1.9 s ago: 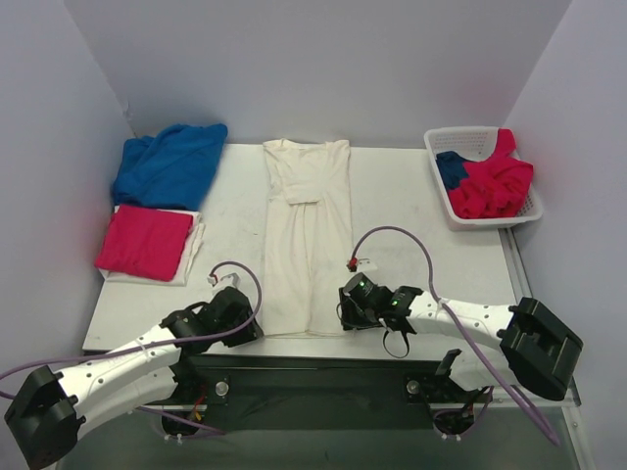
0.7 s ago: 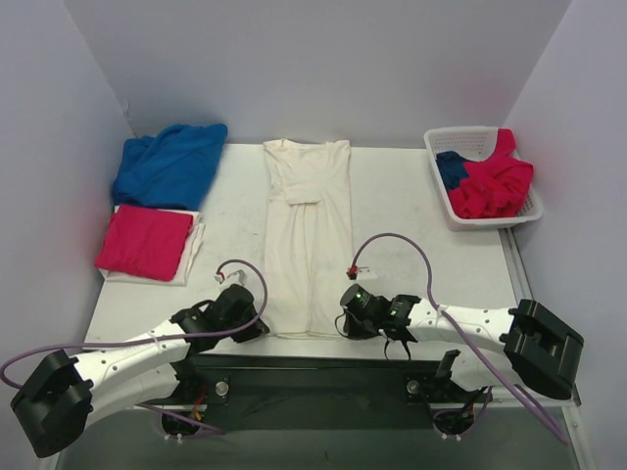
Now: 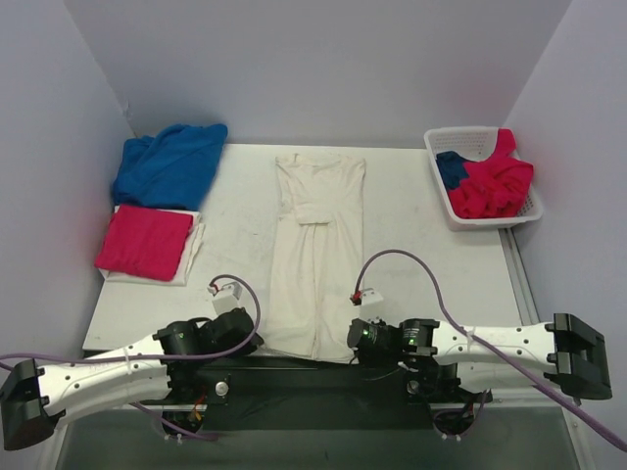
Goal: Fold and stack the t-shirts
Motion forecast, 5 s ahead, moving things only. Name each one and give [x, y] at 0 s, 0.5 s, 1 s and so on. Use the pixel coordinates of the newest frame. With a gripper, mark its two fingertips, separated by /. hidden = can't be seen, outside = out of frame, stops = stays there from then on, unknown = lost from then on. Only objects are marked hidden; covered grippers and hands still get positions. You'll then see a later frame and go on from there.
cream t-shirt: [316, 259] [319, 235] [320, 228] [320, 224] [320, 220] stops
robot's left gripper: [260, 340]/[260, 340] [268, 295]/[268, 295] [276, 246]/[276, 246] [286, 210]/[286, 210] [273, 196]/[289, 192] [282, 208]/[299, 206] [286, 221]/[301, 220] [280, 209]/[296, 207] [262, 247]/[278, 242] [266, 257]/[279, 251] [271, 265]/[282, 259]
robot's right gripper: [356, 351]/[359, 350] [364, 299]/[367, 298] [365, 257]/[369, 256] [358, 219]/[361, 219] [360, 184]/[376, 185] [339, 230]/[355, 228] [342, 215]/[355, 214] [352, 197]/[368, 197] [359, 248]/[380, 250] [351, 264]/[368, 267] [350, 264]/[364, 267]

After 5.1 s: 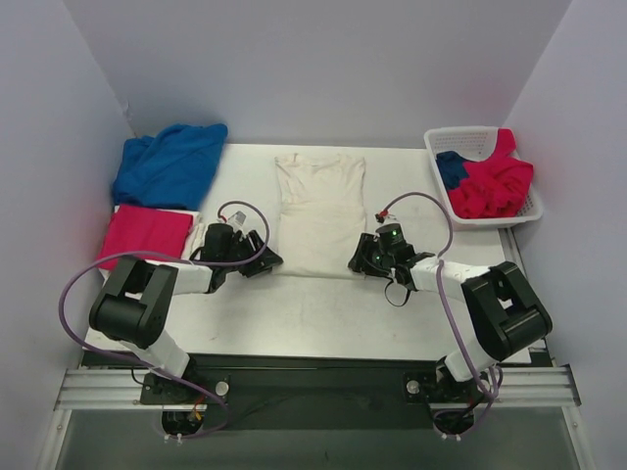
cream t-shirt: [320, 217] [317, 221] [322, 243] [317, 260] [315, 273] [315, 269] [311, 271] [307, 273] [303, 270] [298, 272] [294, 275]
robot's left gripper: [272, 266]/[282, 260] [277, 273]/[277, 273] [274, 281]/[274, 281] [258, 296]/[258, 296] [249, 297]/[249, 297] [248, 285]/[248, 285] [243, 283]/[243, 283] [239, 289]/[239, 289] [241, 275]/[241, 275] [227, 289]/[227, 289] [243, 261]/[243, 261]
robot's right gripper: [350, 265]/[362, 267] [351, 270]/[354, 271] [355, 293]/[358, 293] [355, 309]/[358, 308] [351, 317]/[354, 316] [352, 306]/[356, 305] [348, 309]/[351, 308] [345, 314]/[349, 313] [344, 300]/[347, 299] [328, 326]/[331, 324] [339, 286]/[342, 284]

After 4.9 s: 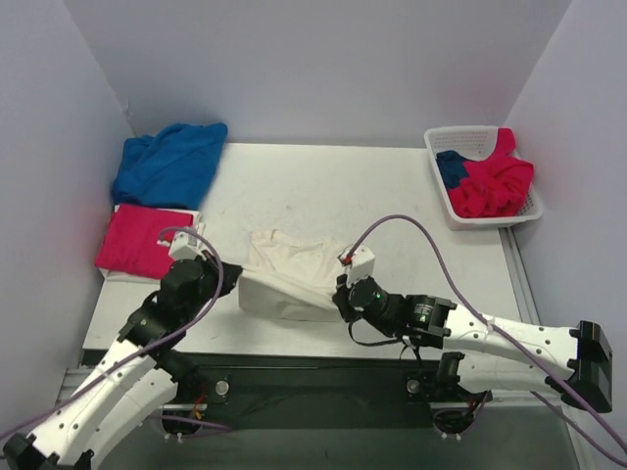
cream t-shirt: [293, 277] [302, 264] [300, 257] [301, 254] [301, 252] [301, 249] [299, 249] [292, 248] stops
robot's left gripper: [239, 267]/[239, 267] [259, 234]/[259, 234] [255, 221]/[255, 221] [245, 203]/[257, 198] [261, 217]/[273, 214] [261, 221]/[273, 217] [251, 224]/[263, 220] [236, 227]/[247, 223] [226, 228]/[242, 221] [228, 270]/[245, 261] [239, 263]/[253, 253]
robot's right gripper: [334, 297]/[338, 295] [342, 257]/[346, 256] [331, 229]/[334, 228] [332, 211]/[348, 209] [321, 223]/[337, 220] [324, 210]/[337, 209] [331, 212]/[343, 212] [336, 217]/[348, 217] [347, 223]/[360, 223] [353, 226]/[367, 226] [353, 228]/[368, 228]

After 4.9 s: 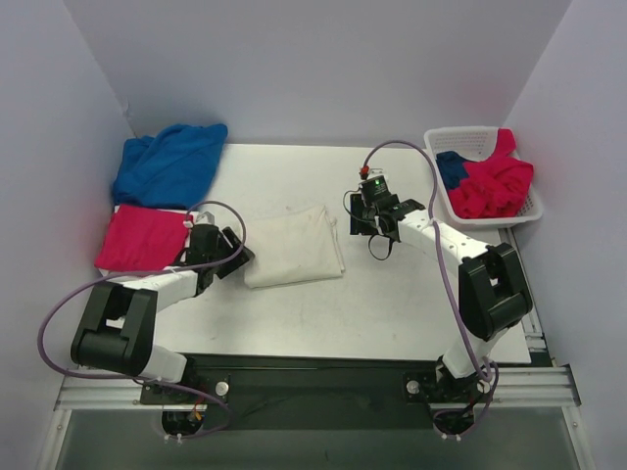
cream t-shirt: [291, 248] [291, 248] [293, 248] [290, 252] [273, 243] [238, 232] [185, 227] [163, 225] [153, 225] [148, 230] [145, 232]
robot's left gripper: [237, 264]/[252, 254] [238, 263]/[253, 253] [253, 253]/[259, 249] [250, 256]/[250, 256] [234, 232]/[234, 232] [200, 217]/[200, 217] [152, 199]/[152, 199] [123, 208]/[123, 208] [108, 210]/[108, 210] [100, 220]/[110, 220] [92, 200]/[114, 192]
robot's right gripper: [353, 228]/[368, 228] [354, 228]/[368, 228] [355, 228]/[369, 228] [356, 228]/[369, 228] [355, 229]/[368, 229] [352, 229]/[365, 228] [343, 227]/[356, 226] [338, 230]/[350, 228] [337, 230]/[349, 229] stops

